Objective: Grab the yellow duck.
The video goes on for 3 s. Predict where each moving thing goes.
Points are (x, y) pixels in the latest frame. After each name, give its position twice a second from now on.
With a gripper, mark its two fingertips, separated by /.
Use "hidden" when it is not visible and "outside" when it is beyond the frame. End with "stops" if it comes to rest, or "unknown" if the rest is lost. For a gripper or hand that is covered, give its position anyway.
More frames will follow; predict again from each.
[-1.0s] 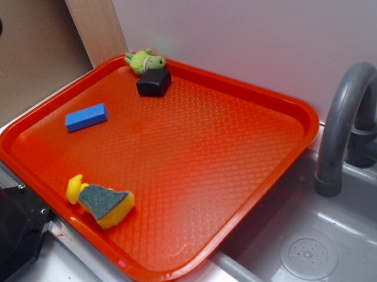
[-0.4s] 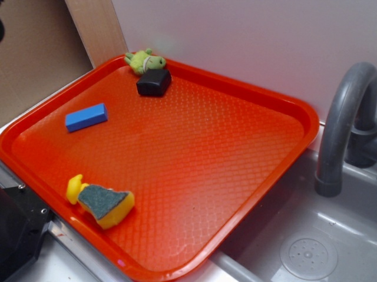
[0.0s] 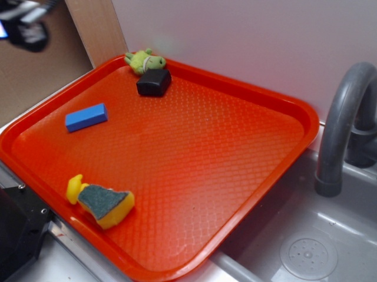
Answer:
yellow rubber duck: (77, 189) (77, 189) (77, 189) (75, 191) (73, 192) (68, 168) (76, 99)
yellow and green sponge: (107, 206) (107, 206) (107, 206) (104, 209) (99, 215) (100, 208) (105, 200)
robot's right gripper: (4, 37)/(33, 46) (60, 76)/(100, 85) (69, 141)/(108, 159) (60, 169)/(97, 191) (56, 189)/(89, 210) (57, 194)/(78, 207) (69, 105)/(90, 110)

